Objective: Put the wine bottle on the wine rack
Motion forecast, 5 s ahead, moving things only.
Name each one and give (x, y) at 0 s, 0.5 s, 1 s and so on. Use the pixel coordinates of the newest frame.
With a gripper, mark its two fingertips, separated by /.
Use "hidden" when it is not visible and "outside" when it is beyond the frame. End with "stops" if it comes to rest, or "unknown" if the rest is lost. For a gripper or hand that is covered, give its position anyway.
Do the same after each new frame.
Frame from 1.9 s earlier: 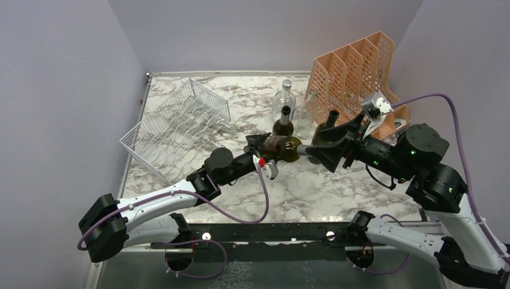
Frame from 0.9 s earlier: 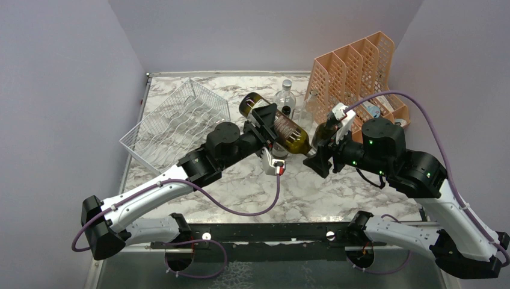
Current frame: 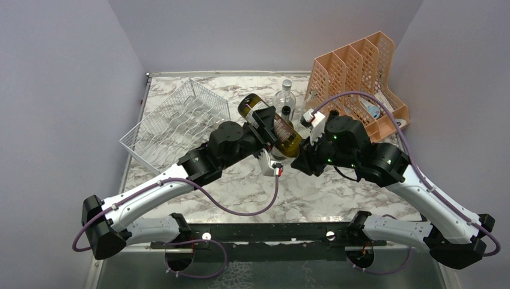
green wine bottle with brown label: (273, 128) (275, 119) (276, 113) (255, 122) (244, 142) (217, 170) (209, 172) (202, 169) (192, 163) (183, 155) (180, 148)
robot's left gripper: (275, 109)/(267, 123) (273, 101)/(268, 118) (262, 100)/(267, 120) (242, 85)/(264, 109) (200, 99)/(226, 105) (193, 113)/(219, 116) (192, 114)/(218, 116) (192, 115)/(219, 118) stops
robot's right gripper: (293, 162)/(298, 158) (293, 154)/(298, 150) (287, 151)/(292, 147) (269, 160)/(274, 156) (256, 179)/(260, 176) (240, 202)/(245, 198) (227, 199)/(232, 195) (217, 194)/(221, 191) (202, 186)/(207, 183) (195, 180)/(200, 177) (190, 171)/(197, 166)

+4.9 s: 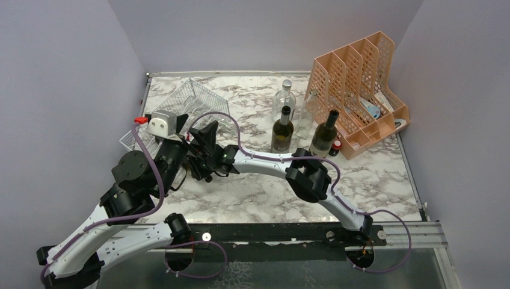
green wine bottle with brown label: (180, 148) (180, 147) (180, 146) (180, 146) (180, 146) (180, 146) (180, 146) (180, 146) (181, 146) (196, 140) (202, 137)
white wire wine rack: (176, 128) (176, 128) (176, 128) (176, 128) (176, 128) (176, 128) (176, 128) (176, 128) (177, 127) (193, 121) (200, 118)
robot's left gripper: (189, 114)/(217, 121) (190, 114)/(218, 121) (190, 114)/(218, 121) (185, 110)/(216, 119) (200, 109)/(230, 118) (189, 102)/(218, 104) (187, 100)/(210, 96) (208, 94)/(225, 87) (215, 95)/(225, 90) (232, 93)/(240, 89) (243, 89)/(255, 84)
robot's right gripper: (193, 176)/(199, 172) (190, 169)/(196, 165) (188, 168)/(198, 161) (191, 159)/(203, 151) (214, 159)/(225, 152) (219, 170)/(229, 165) (228, 172)/(235, 168) (236, 150)/(244, 144) (247, 141)/(255, 136) (263, 121)/(276, 117) (270, 118)/(289, 114)

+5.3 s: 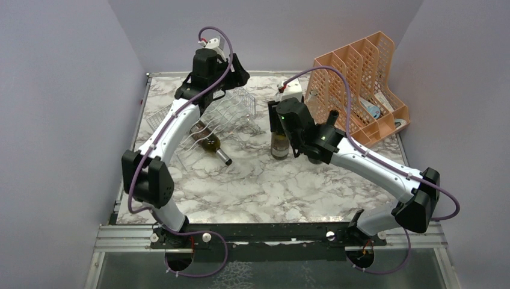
green wine bottle with gold label: (281, 136) (281, 136) (282, 138) (284, 141) (285, 144) (282, 147) (282, 147) (280, 145) (279, 142) (280, 138) (281, 133)
robot's left gripper: (233, 78)/(248, 75) (219, 102)/(237, 102) (224, 112)/(243, 115) (251, 117)/(267, 127) (271, 138)/(281, 158) (279, 141)/(289, 163) (281, 141)/(290, 160) (274, 135)/(284, 155) (278, 126)/(282, 144) (288, 121)/(285, 137) (291, 121)/(283, 135)
robot's right gripper: (273, 115)/(288, 111) (278, 112)/(290, 110) (280, 111)/(287, 110) (288, 111)/(295, 109) (287, 119)/(294, 116) (287, 121)/(293, 119) (288, 123)/(294, 120) (298, 129)/(313, 121) (312, 140)/(328, 129) (305, 164)/(318, 153) (300, 167)/(312, 159)

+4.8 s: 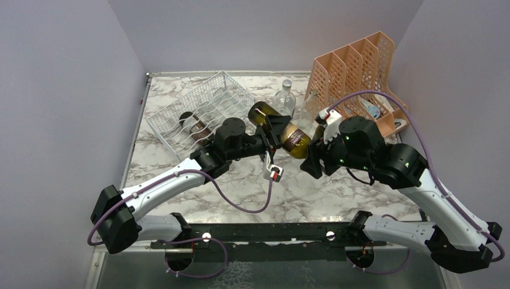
green wine bottle with gold label: (281, 133) (280, 134) (280, 134) (292, 124) (288, 121) (272, 130) (238, 164) (224, 179) (213, 172) (200, 165) (190, 157)
robot's left gripper: (291, 119)/(285, 133) (290, 122)/(283, 136) (289, 123)/(282, 137) (289, 114)/(283, 133) (265, 98)/(272, 124) (225, 88)/(253, 100) (211, 90)/(241, 97) (202, 91)/(232, 96) (200, 93)/(230, 98) (200, 94)/(230, 99) (199, 87)/(230, 93)
robot's right gripper: (302, 166)/(315, 157) (298, 169)/(309, 161) (299, 169)/(305, 165) (306, 161)/(312, 157) (300, 155)/(307, 153) (282, 165)/(287, 162) (261, 194)/(265, 190) (244, 207)/(249, 203) (229, 199)/(234, 195) (219, 193)/(224, 189) (200, 183)/(206, 181)

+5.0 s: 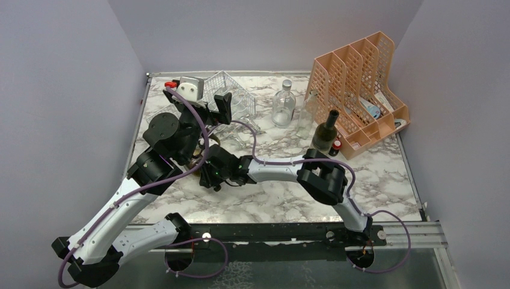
green wine bottle with gold label: (190, 157) (185, 151) (182, 148) stops
green wine bottle with white label: (323, 140) (323, 140) (323, 140) (323, 140) (323, 140) (323, 140) (323, 140) (323, 140) (323, 140) (319, 142) (306, 151)
robot's left gripper: (199, 87)/(230, 93) (198, 86)/(230, 92) (199, 87)/(231, 93) (198, 87)/(229, 95) (193, 88)/(225, 95) (186, 89)/(218, 97) (187, 99)/(218, 106) (206, 109)/(234, 118) (214, 113)/(241, 121) (232, 119)/(256, 130) (268, 140)/(283, 157)
robot's right gripper: (201, 184)/(206, 181) (193, 177)/(199, 174) (192, 175)/(198, 172) (186, 172)/(196, 167) (189, 166)/(203, 158) (224, 146)/(242, 138) (292, 112)/(315, 110) (333, 98)/(355, 101) (329, 113)/(338, 114) (326, 118)/(334, 118) (311, 126)/(317, 124)

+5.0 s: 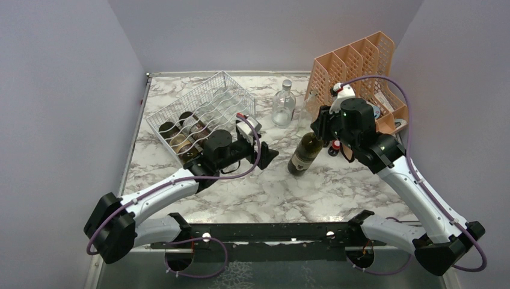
green wine bottle with white label: (307, 151) (291, 161) (284, 165) (284, 161) (281, 149) (279, 131) (276, 124) (274, 124) (275, 125) (278, 121) (283, 115)
robot's left gripper: (262, 136)/(278, 152) (280, 151)/(292, 169) (285, 156)/(292, 176) (288, 152)/(293, 171) (282, 136)/(286, 156) (285, 121)/(284, 138) (288, 114)/(283, 127) (287, 116)/(280, 129) (285, 117)/(278, 130) (285, 110)/(281, 129) (233, 92)/(258, 108)
robot's right gripper: (314, 124)/(321, 123) (297, 132)/(303, 130) (290, 138)/(293, 134) (291, 139)/(294, 133) (300, 136)/(311, 124) (304, 146)/(316, 135) (299, 155)/(310, 147) (292, 157)/(300, 152) (290, 159)/(294, 157) (299, 150)/(304, 149) (297, 150)/(302, 148)

